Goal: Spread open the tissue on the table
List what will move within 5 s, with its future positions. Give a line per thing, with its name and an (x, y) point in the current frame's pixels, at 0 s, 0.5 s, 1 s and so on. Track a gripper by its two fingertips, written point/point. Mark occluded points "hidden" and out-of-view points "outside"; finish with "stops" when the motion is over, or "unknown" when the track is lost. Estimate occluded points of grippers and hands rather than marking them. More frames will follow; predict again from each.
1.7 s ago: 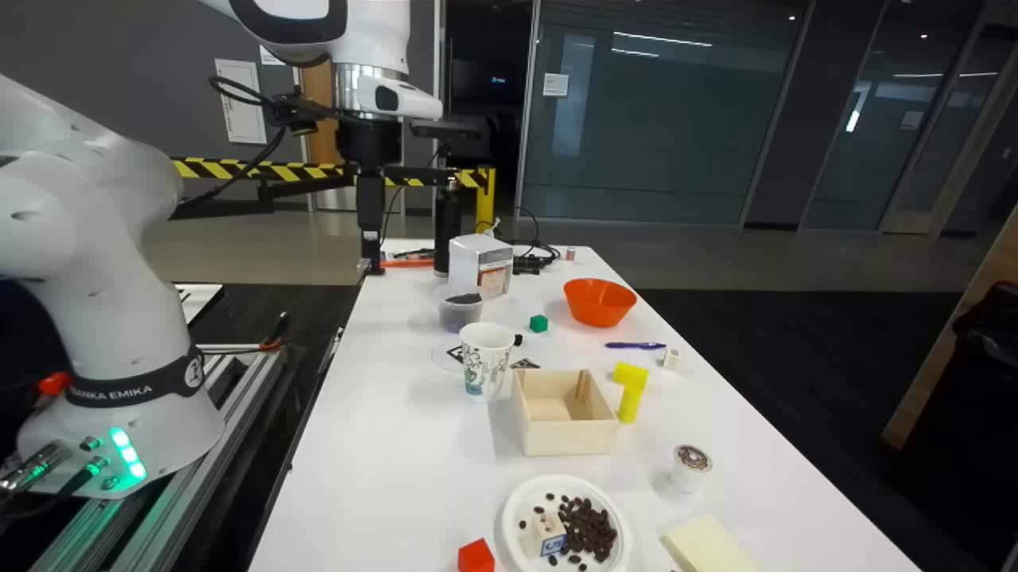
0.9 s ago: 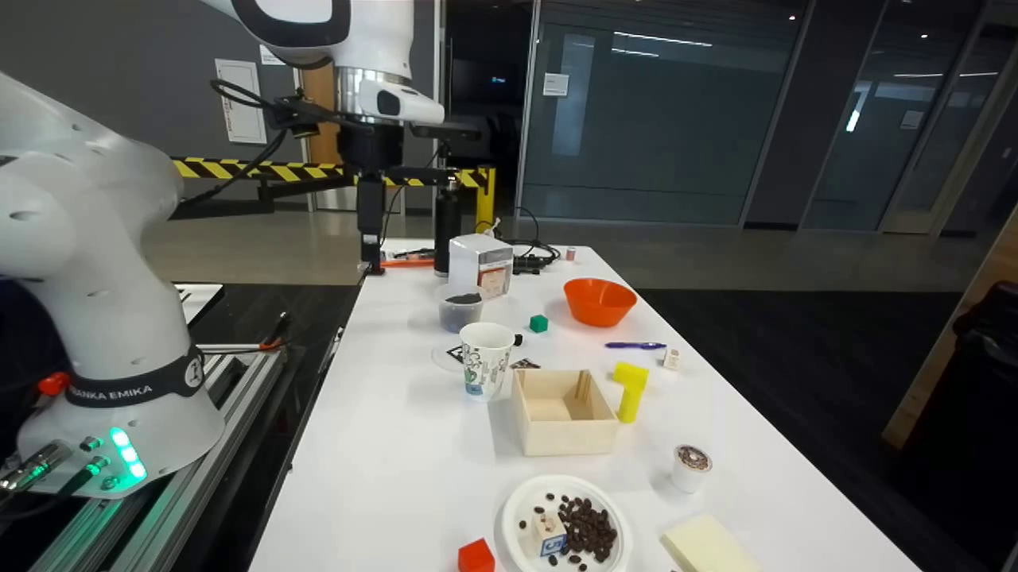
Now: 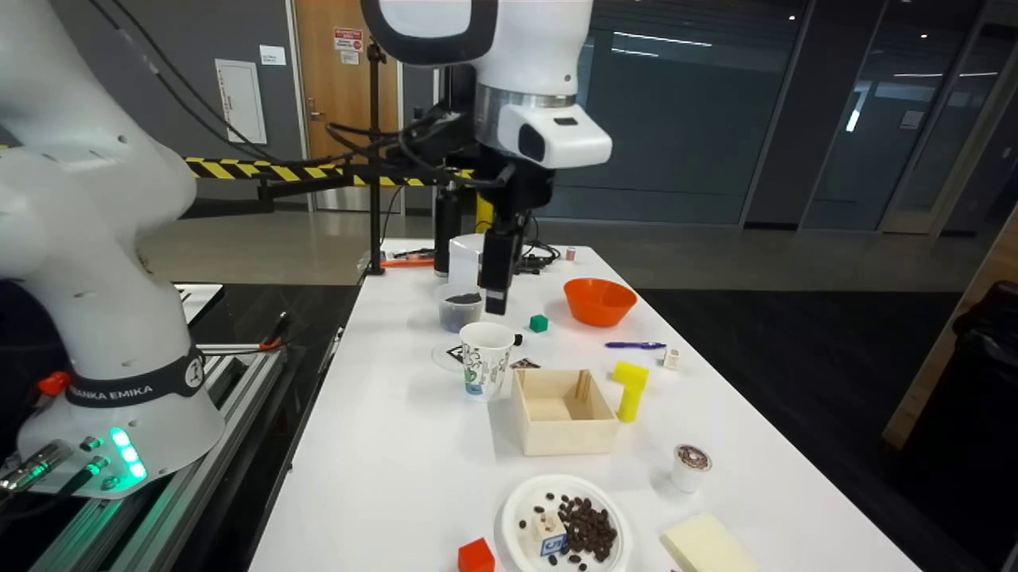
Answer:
gripper: (494, 312)/(509, 275) (586, 349)/(607, 305) (629, 393)/(669, 349) (668, 448)/(718, 402) (725, 504)/(777, 451) (746, 528)/(801, 474) (750, 558)/(804, 511) outside/(849, 567) outside outside outside

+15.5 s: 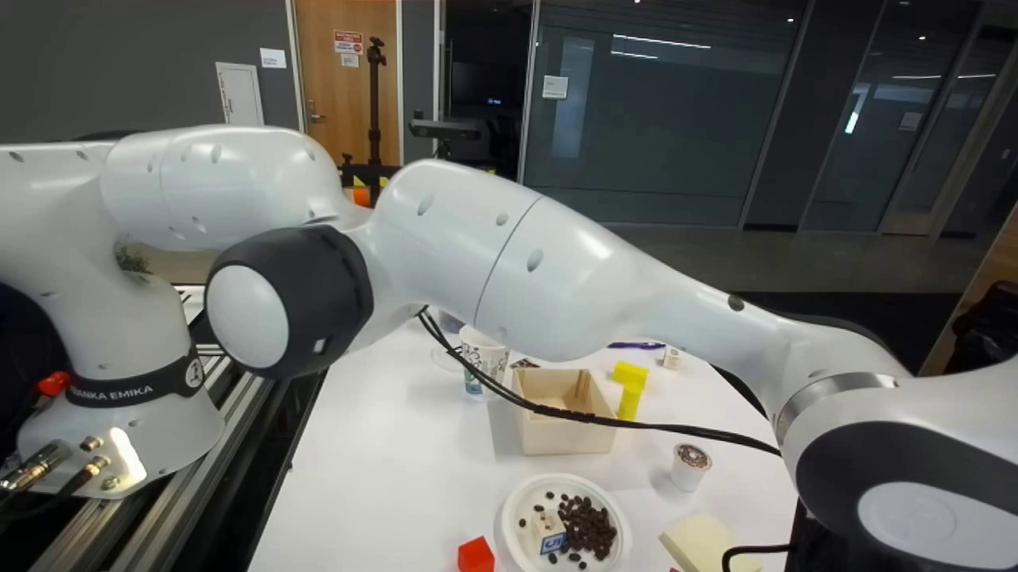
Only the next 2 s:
gripper: outside outside outside outside outside/(941, 565)

